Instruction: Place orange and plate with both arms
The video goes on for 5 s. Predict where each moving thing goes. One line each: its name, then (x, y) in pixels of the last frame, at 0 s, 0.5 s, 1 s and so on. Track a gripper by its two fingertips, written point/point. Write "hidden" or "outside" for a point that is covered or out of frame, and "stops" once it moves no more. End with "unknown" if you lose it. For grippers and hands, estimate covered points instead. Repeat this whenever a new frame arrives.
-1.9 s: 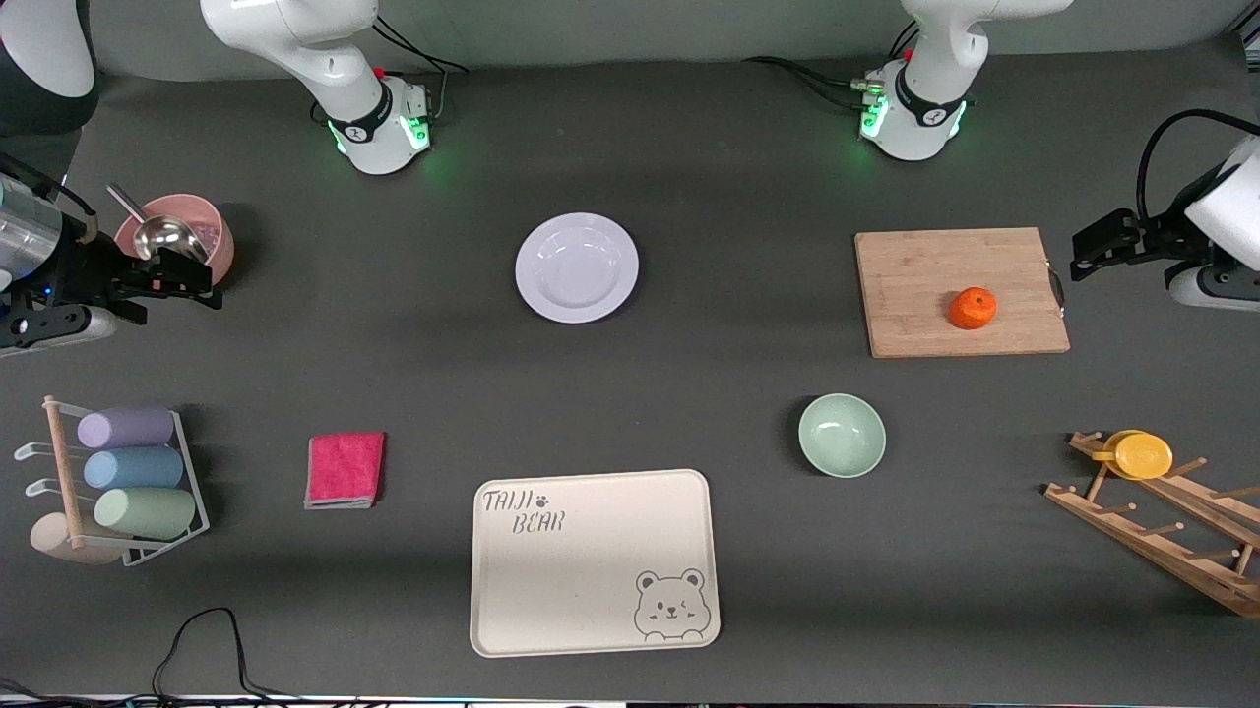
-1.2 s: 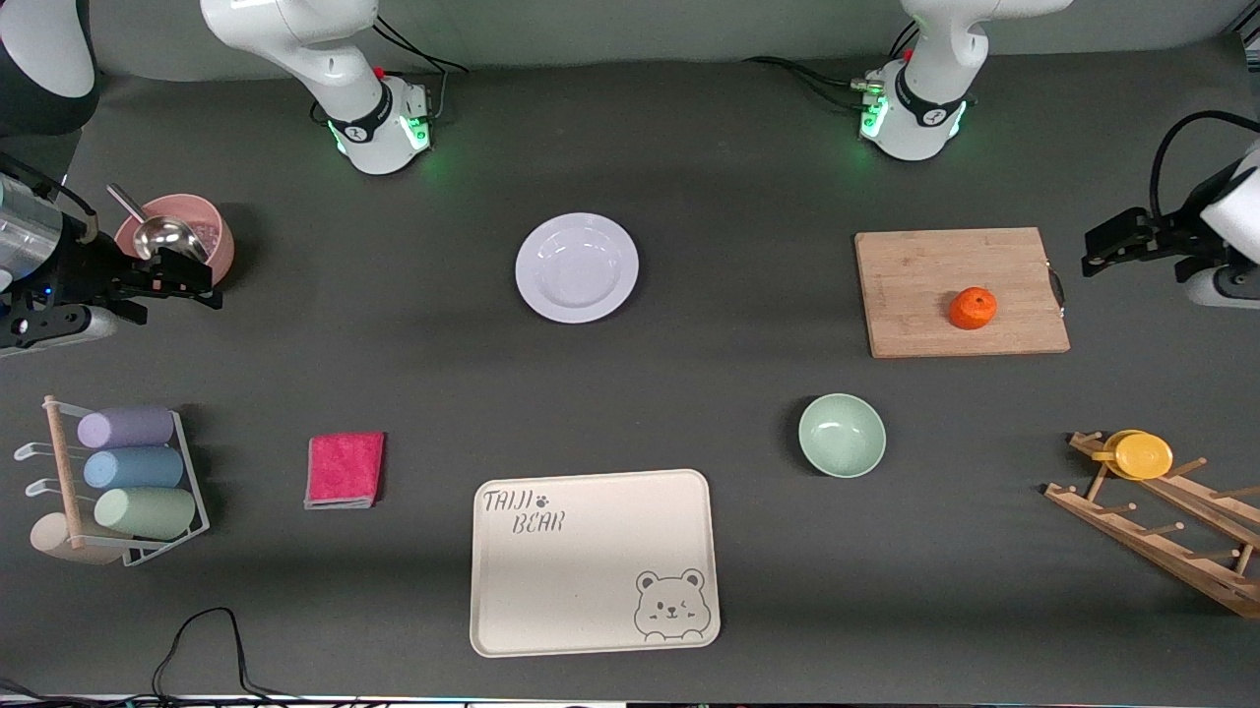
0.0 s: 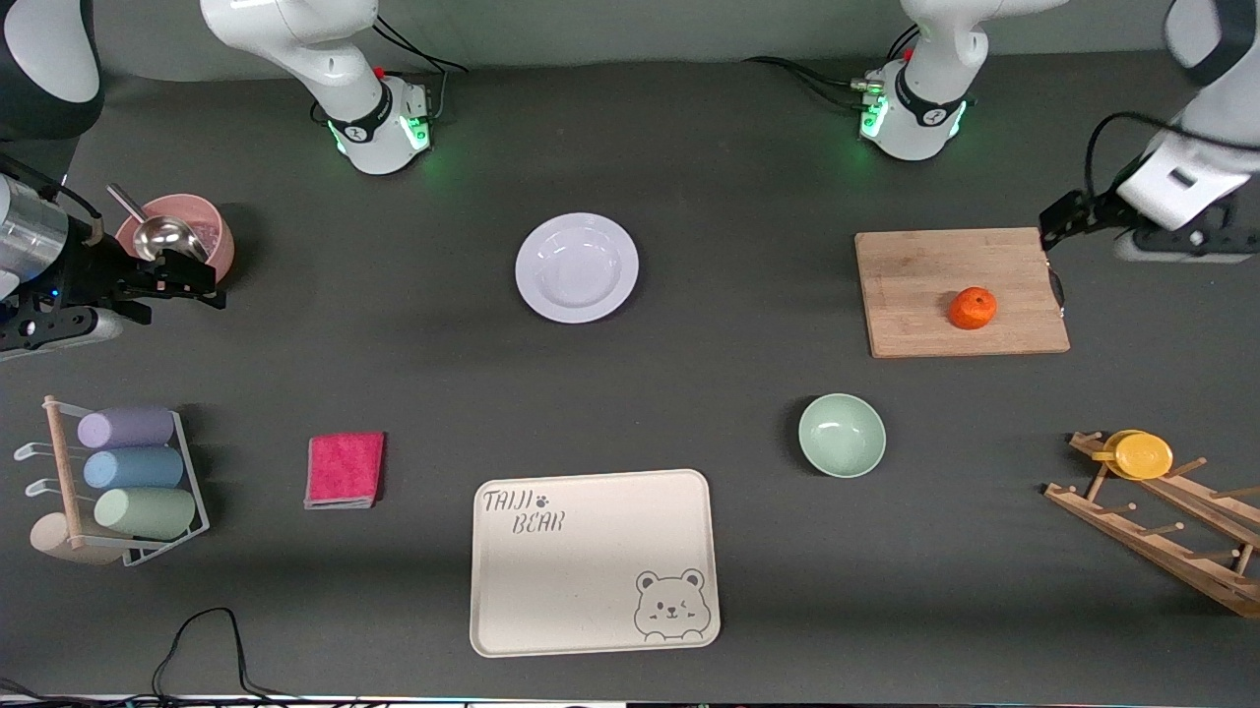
orange: (973, 309) (973, 309) (973, 309) (973, 309) (976, 310) (984, 312) (1020, 292) (1055, 272) (902, 263) (727, 256) (573, 252)
robot's left gripper: (1047, 243)/(1118, 244) (988, 293)/(1047, 295) (964, 312)/(1018, 314) (950, 320)/(1002, 322) (952, 320)/(992, 322) (965, 323)/(1003, 325) (1049, 312)/(1096, 313) (1044, 286)/(1099, 285) (801, 266)/(852, 255) (606, 272)/(647, 258) (553, 266)/(589, 256)
robot's right gripper: (153, 316)/(221, 302) (144, 313)/(213, 300) (147, 307)/(214, 294) (140, 290)/(209, 276) (140, 290)/(209, 275) (140, 286)/(208, 272) (142, 286)/(209, 272) (199, 284)/(252, 268) (273, 281)/(309, 261) (292, 283)/(308, 264) (310, 283)/(319, 265)

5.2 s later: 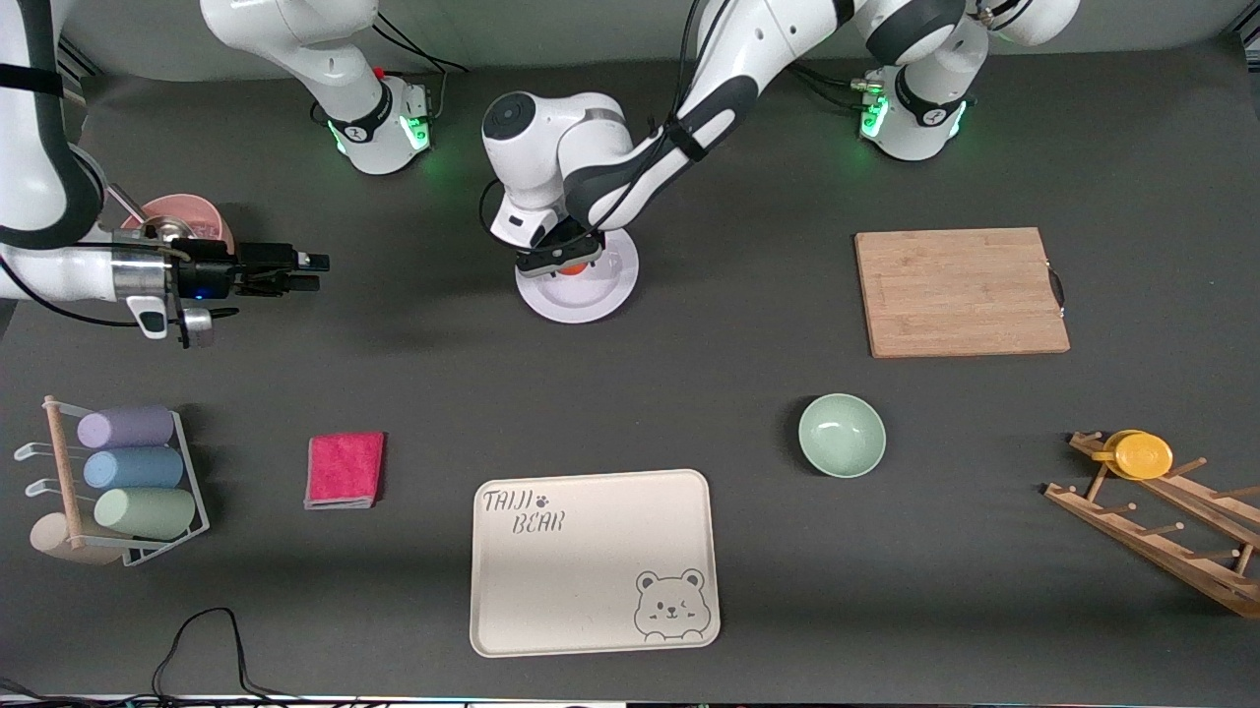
orange: (573, 258) (575, 265) (575, 265) (575, 265) (575, 265) (575, 265) (575, 265) (575, 265) (582, 264) (593, 268) (592, 301)
pale lavender plate: (577, 267) (577, 267) (577, 267) (577, 267) (577, 267) (577, 267) (577, 267) (577, 267) (586, 264) (590, 264) (586, 291)
robot's left gripper: (552, 271)/(587, 262) (555, 283)/(588, 275) (558, 282)/(591, 274) (557, 284)/(605, 272) (597, 245)/(659, 227) (805, 267)/(883, 248) (1015, 284)/(1100, 272) (1115, 298)/(1205, 292) (1114, 285)/(1206, 279) (1109, 284)/(1199, 279) (1093, 283)/(1182, 280)
robot's right gripper: (320, 282)/(330, 264) (352, 286)/(357, 269) (381, 287)/(382, 272) (401, 283)/(400, 269) (438, 280)/(438, 266) (477, 290)/(480, 275) (502, 294)/(508, 277) (527, 290)/(533, 272) (545, 282)/(548, 274) (547, 278)/(548, 277) (552, 293)/(552, 292)

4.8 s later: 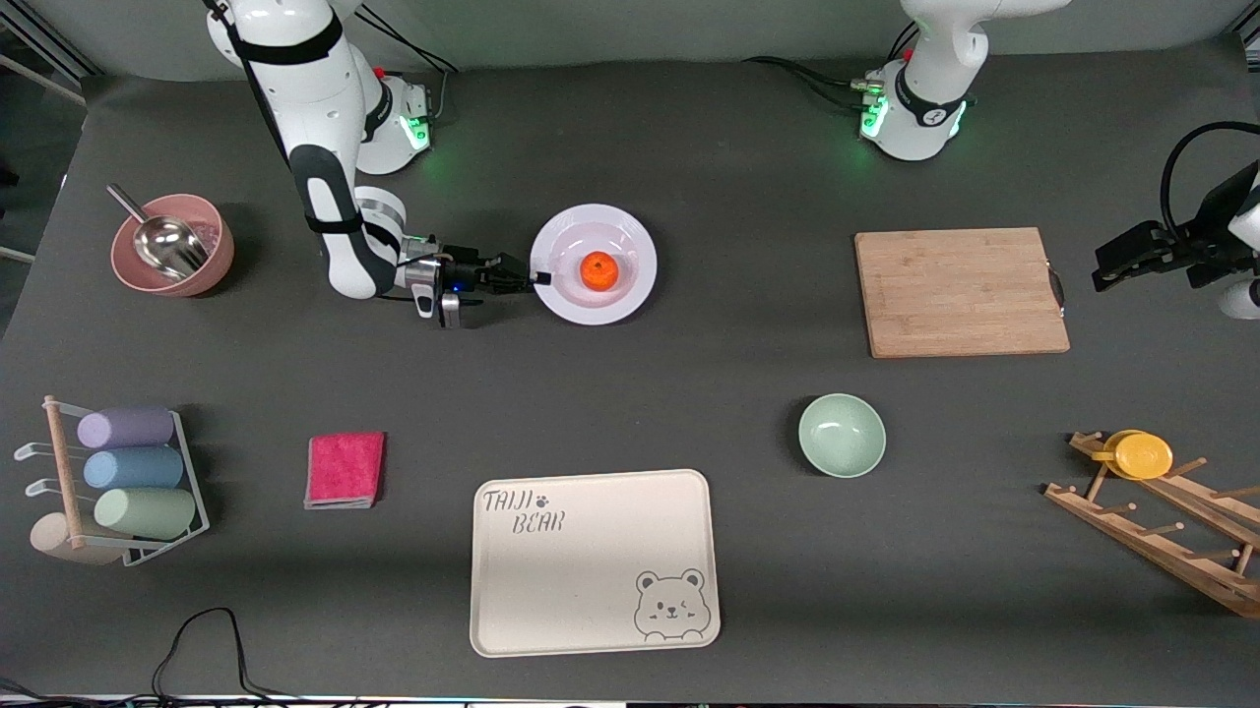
orange: (598, 271) (582, 340) (566, 408) (552, 476) (564, 532) (576, 575) (588, 571) (600, 570) stops
pale lavender plate: (593, 264) (576, 329) (560, 395) (546, 460) (560, 515) (574, 558) (586, 555) (596, 554) stops
robot's right gripper: (550, 280)/(551, 279) (548, 324)/(548, 324) (518, 389)/(518, 388) (485, 482)/(485, 482) (497, 556)/(496, 556) (522, 565)/(522, 565) (541, 560)/(541, 560) (541, 561)/(541, 561) (536, 566)/(541, 560) (511, 570)/(520, 558) (472, 556)/(484, 541)

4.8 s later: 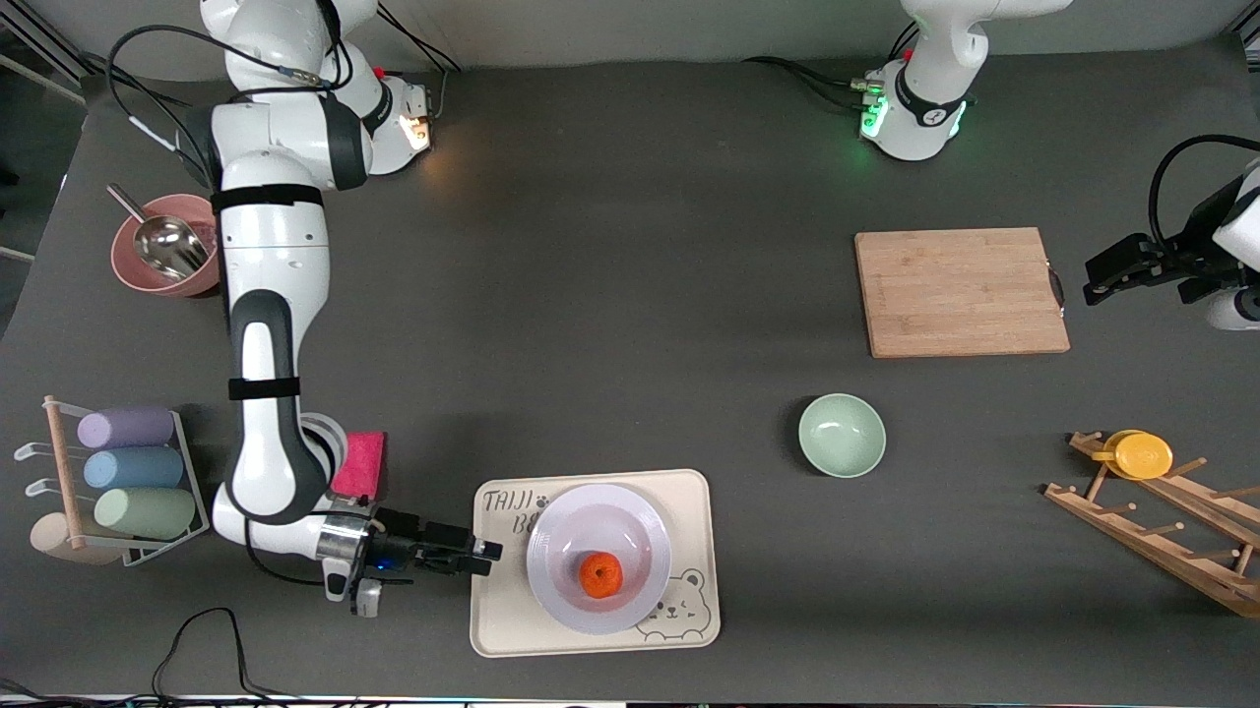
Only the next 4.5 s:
robot's right gripper: (492, 568)/(502, 554) (440, 528)/(457, 511) (346, 479)/(376, 461) (278, 436)/(326, 423) (212, 390)/(272, 378) (178, 360)/(242, 346) (159, 360)/(225, 347) (153, 360)/(220, 348) (155, 359)/(221, 347) (181, 331)/(245, 314)

